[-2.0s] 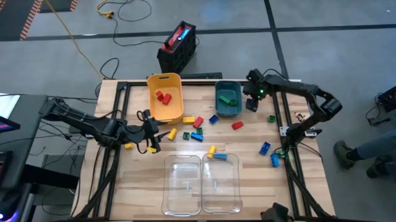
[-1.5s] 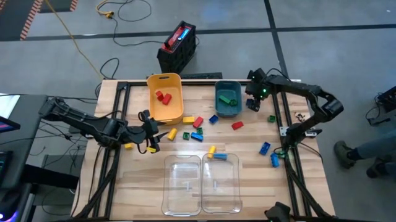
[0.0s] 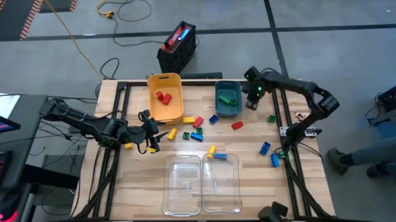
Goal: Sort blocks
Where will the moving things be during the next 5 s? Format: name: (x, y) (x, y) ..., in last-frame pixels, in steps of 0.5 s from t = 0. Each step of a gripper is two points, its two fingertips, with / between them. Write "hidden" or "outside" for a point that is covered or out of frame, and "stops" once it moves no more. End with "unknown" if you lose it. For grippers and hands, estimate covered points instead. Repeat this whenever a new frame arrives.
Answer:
robot's left gripper: (167, 124)/(169, 131) (166, 124)/(168, 132) (166, 124)/(168, 132) (166, 126)/(168, 134) (166, 128)/(168, 135) (165, 128)/(168, 135) (165, 128)/(168, 135) (165, 131)/(167, 138) (165, 135)/(166, 143) (163, 136)/(164, 143) (148, 137)/(149, 143)
robot's right gripper: (249, 101)/(251, 98) (245, 99)/(247, 95) (230, 145)/(230, 140) (217, 179)/(217, 174) (217, 184)/(216, 179) (217, 186)/(216, 176) (223, 158)/(224, 147) (236, 142)/(238, 131) (246, 136)/(249, 125) (238, 134)/(242, 125) (232, 110)/(238, 101)

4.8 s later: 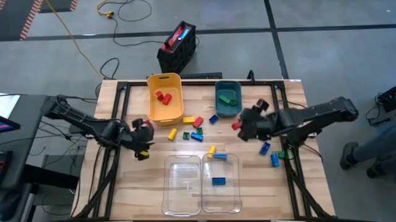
robot's left gripper: (153, 136)/(155, 142) (133, 141)/(135, 147) (127, 138)/(128, 147) (128, 138)/(130, 149) (127, 140)/(128, 151) (127, 142)/(127, 151) (128, 144)/(128, 149) (128, 138)/(128, 143) (146, 139)/(146, 145) (174, 160)/(173, 166) (181, 175)/(180, 181)
robot's right gripper: (237, 118)/(243, 109) (227, 112)/(232, 103) (215, 114)/(219, 104) (215, 117)/(219, 107) (215, 120)/(218, 109) (215, 120)/(218, 109) (215, 119)/(218, 109) (215, 120)/(218, 109) (217, 118)/(220, 108) (221, 120)/(225, 111) (232, 126)/(236, 117)

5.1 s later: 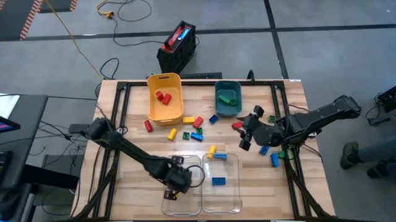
robot's left gripper: (182, 177)/(180, 183) (181, 179)/(180, 184) (181, 172)/(179, 182) (180, 152)/(180, 164) (162, 133)/(165, 144) (154, 126)/(158, 135) (153, 132)/(152, 141) (150, 131)/(144, 137) (154, 132)/(146, 136) (154, 129)/(147, 132) (153, 127)/(146, 130)
robot's right gripper: (233, 127)/(236, 118) (232, 131)/(235, 122) (232, 131)/(235, 122) (232, 131)/(236, 122) (232, 131)/(236, 122) (227, 133)/(230, 124) (226, 133)/(230, 125) (225, 135)/(229, 126) (225, 141)/(228, 132) stops

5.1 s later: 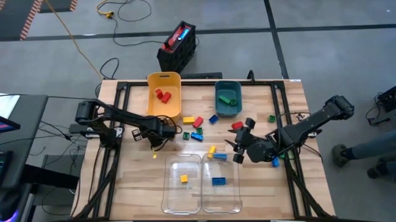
robot's left gripper: (154, 128)/(147, 130) (152, 129)/(147, 131) (149, 131)/(144, 133) (143, 132)/(138, 134) (160, 118)/(158, 123) (164, 85)/(165, 90) (168, 85)/(170, 89) (168, 87)/(170, 93) (164, 99)/(165, 106) (164, 121)/(165, 129) (164, 134)/(164, 142)
robot's right gripper: (225, 140)/(228, 131) (225, 141)/(228, 131) (225, 141)/(228, 131) (225, 141)/(228, 131) (224, 139)/(228, 130) (224, 137)/(228, 128) (226, 139)/(231, 130) (227, 139)/(232, 130) (232, 135)/(236, 126) (253, 136)/(257, 128) (259, 143)/(265, 135)

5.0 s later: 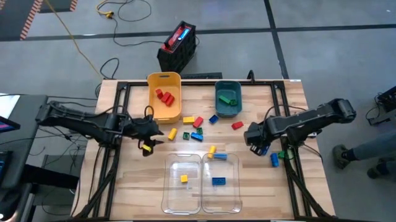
blue block: (265, 149) (265, 149) (265, 149) hidden hidden hidden hidden hidden (251, 150) (243, 160) hidden
robot's left gripper: (164, 134)/(164, 142) (164, 136)/(164, 144) (163, 139)/(162, 146) (161, 142)/(160, 149) stops
robot's right gripper: (259, 143)/(265, 135) (262, 148)/(272, 141) (261, 151)/(270, 143) (259, 154)/(271, 149) (258, 152)/(270, 149) (258, 151)/(269, 148) (259, 149)/(267, 147) (260, 149)/(265, 147) (250, 158)/(254, 154) (234, 171)/(237, 165) (221, 183)/(223, 177)

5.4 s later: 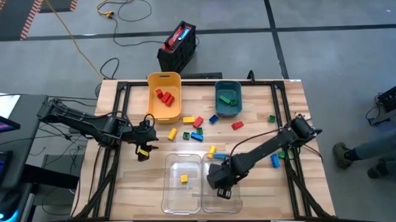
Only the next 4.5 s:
blue block: (275, 161) hidden hidden hidden hidden hidden (227, 159) (215, 169) hidden (226, 168)
robot's right gripper: (222, 184)/(224, 175) (250, 168)/(256, 159) (269, 169)/(278, 163) (270, 165)/(279, 161) (268, 164)/(277, 161) (263, 165)/(266, 163) (230, 163)/(232, 159) (218, 175)/(219, 171) (219, 183)/(221, 174) (227, 152)/(231, 142)

